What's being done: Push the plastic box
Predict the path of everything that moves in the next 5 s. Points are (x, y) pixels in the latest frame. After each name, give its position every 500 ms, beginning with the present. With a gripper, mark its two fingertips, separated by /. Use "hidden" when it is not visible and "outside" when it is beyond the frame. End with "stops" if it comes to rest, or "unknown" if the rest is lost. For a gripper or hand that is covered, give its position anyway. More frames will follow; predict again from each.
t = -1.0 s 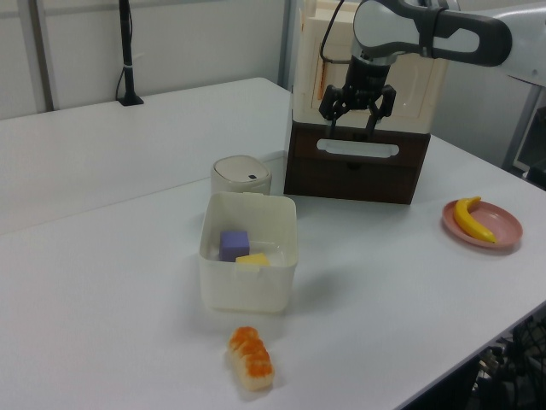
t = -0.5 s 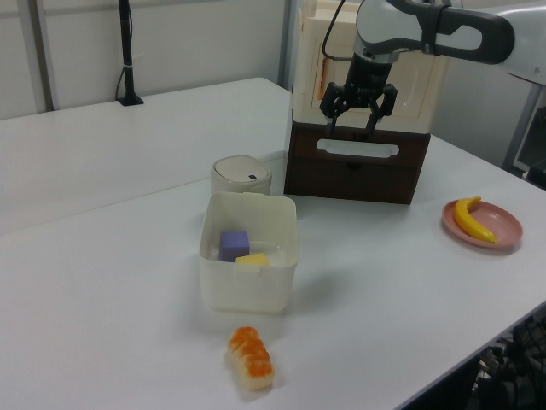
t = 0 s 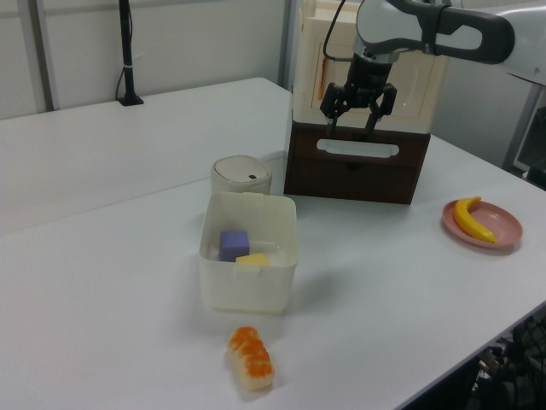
white plastic box: (248, 252) (248, 252) (248, 252) (248, 252) (248, 252) (248, 252) (248, 252) (242, 251) (229, 250) (221, 249) (219, 249)
purple cube: (234, 246) (234, 246) (234, 246) (234, 246) (234, 246) (234, 246) (234, 246) (229, 245) (219, 244) (213, 243) (211, 243)
yellow block: (253, 268) (253, 268) (253, 268) (253, 268) (253, 268) (253, 268) (253, 268) (247, 268) (235, 267) (228, 266) (225, 265)
gripper: (368, 132)/(332, 133) (375, 133)/(348, 143) (369, 157)/(355, 172) (347, 179)/(342, 197) (322, 207)/(321, 228) (323, 219)/(324, 241) (311, 227)/(312, 250) (299, 227)/(299, 252) (287, 220)/(285, 246) (282, 220)/(277, 246) (280, 208)/(275, 235)

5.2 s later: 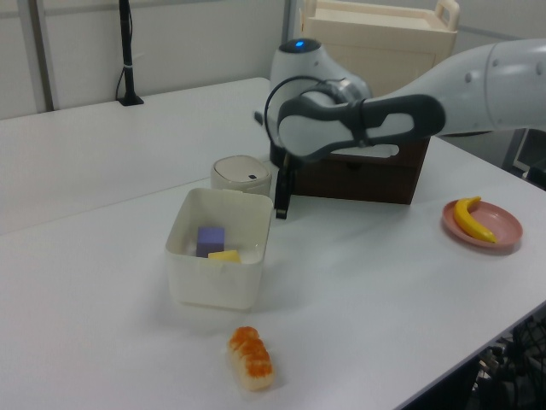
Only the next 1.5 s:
gripper: (287, 192)/(280, 219) (344, 150)/(332, 173) (364, 137)/(332, 145) (377, 140)/(341, 144)

